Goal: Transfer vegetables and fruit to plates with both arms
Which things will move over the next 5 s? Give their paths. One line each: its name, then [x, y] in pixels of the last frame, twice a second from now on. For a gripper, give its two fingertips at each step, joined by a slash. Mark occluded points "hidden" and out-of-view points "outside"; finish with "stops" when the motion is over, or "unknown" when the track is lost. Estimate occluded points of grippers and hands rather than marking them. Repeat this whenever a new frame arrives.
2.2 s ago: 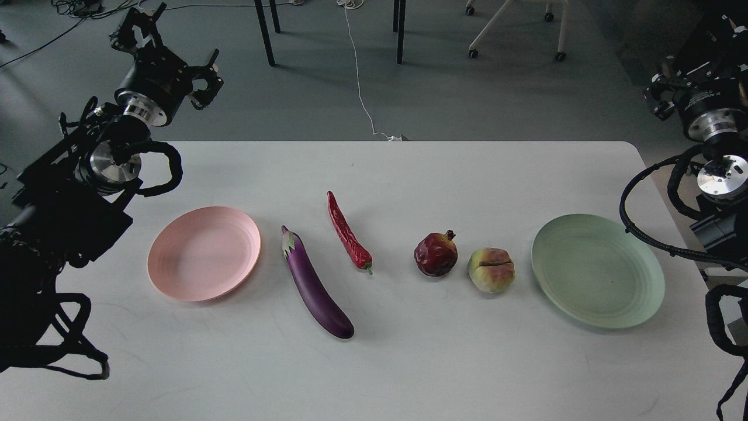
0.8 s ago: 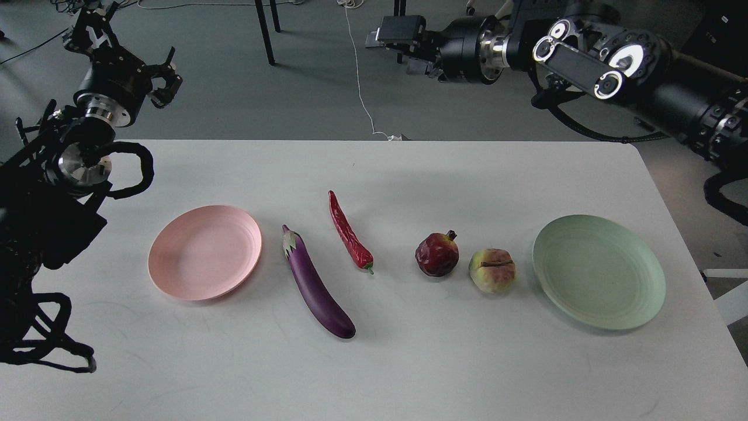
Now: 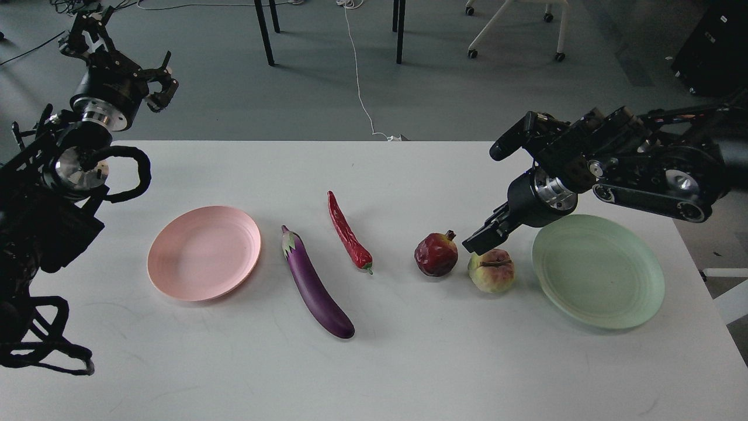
yellow-pink peach: [491, 270] [489, 271] [501, 271] [542, 270] [583, 269] [618, 281] [637, 291] stops
robot's left gripper: [112, 12]/[167, 51] [112, 13]/[166, 52] [108, 21]/[163, 59] [108, 22]/[162, 59] [101, 21]/[157, 58] [104, 21]/[159, 58] [104, 23]/[159, 60] [102, 24]/[157, 61] [99, 31]/[154, 67] [99, 41]/[153, 77] [95, 47]/[149, 81]
robot's right gripper: [466, 246]/[495, 218] [484, 282]/[511, 253] [483, 288]/[505, 264] [478, 277]/[493, 260] [569, 271]/[585, 252] [618, 310]/[650, 279] [582, 254]/[616, 225] [481, 250]/[507, 219] [443, 260]/[469, 229] [421, 263]/[447, 232] [424, 272]/[449, 243]

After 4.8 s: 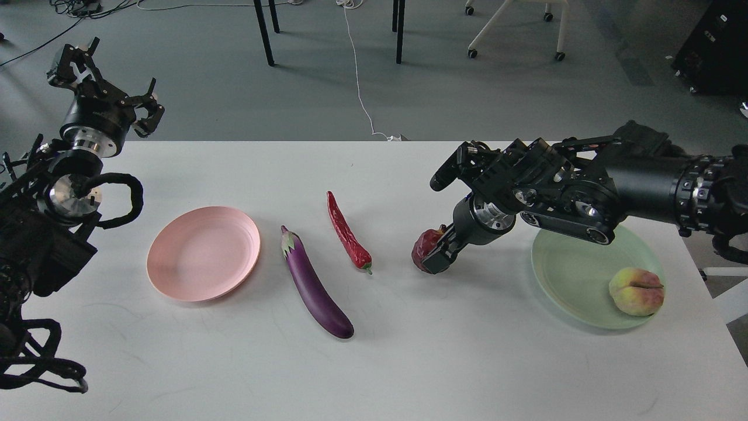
dark red pomegranate: [432, 250] [433, 244] [468, 215] [570, 221] [581, 238] [587, 245] stops
robot's left gripper: [98, 42]/[152, 78] [95, 48]/[149, 82] [95, 46]/[149, 80] [101, 47]/[155, 81] [108, 46]/[161, 82] [180, 27]/[215, 77] [294, 139]/[274, 166] [297, 241]/[263, 234] [333, 283]/[297, 271] [321, 277]/[285, 266] [325, 283]/[288, 271]
robot's right gripper: [426, 264]/[452, 233] [425, 271]/[442, 251] [459, 213]/[477, 195] [574, 247]/[597, 234] [576, 257]/[613, 238] [560, 128]/[600, 129] [581, 33]/[582, 79] [691, 58]/[636, 100] [705, 69]/[647, 108] stops

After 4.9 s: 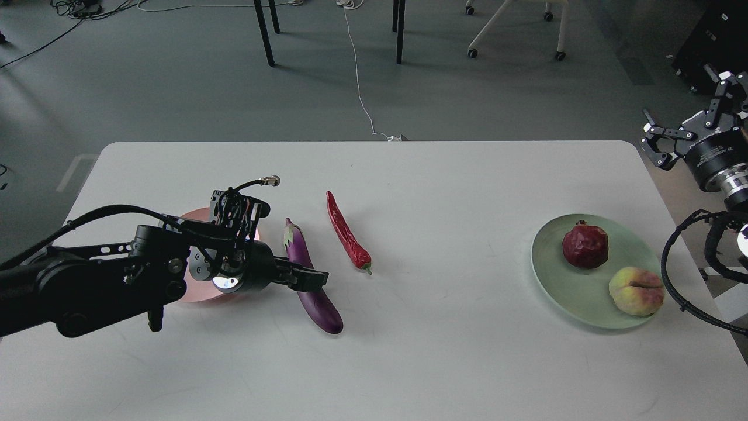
purple eggplant: [310, 280] [311, 275] [306, 263] [250, 242] [187, 241] [185, 251] stops
red chili pepper: [348, 235] [348, 235] [354, 235] [359, 236] [360, 236] [360, 236] [360, 236] [359, 235] [357, 232] [264, 224] [226, 247]
robot's left gripper: [323, 283]/[286, 271] [323, 281]/[288, 271] [307, 281]/[302, 279] [243, 217]/[234, 215] [203, 252]/[165, 249] [273, 211]/[237, 203] [353, 234]/[326, 211] [353, 257]/[333, 240] [339, 257]/[335, 253] [233, 247]/[228, 243] [218, 270]/[185, 256]
robot's right gripper: [706, 67]/[649, 107] [705, 67]/[648, 107] [706, 66]/[649, 106] [716, 61]/[657, 102] [715, 55]/[655, 96] [747, 62]/[685, 104] outside/[711, 102] outside/[707, 96] outside/[706, 97] outside/[701, 99] outside/[703, 100]

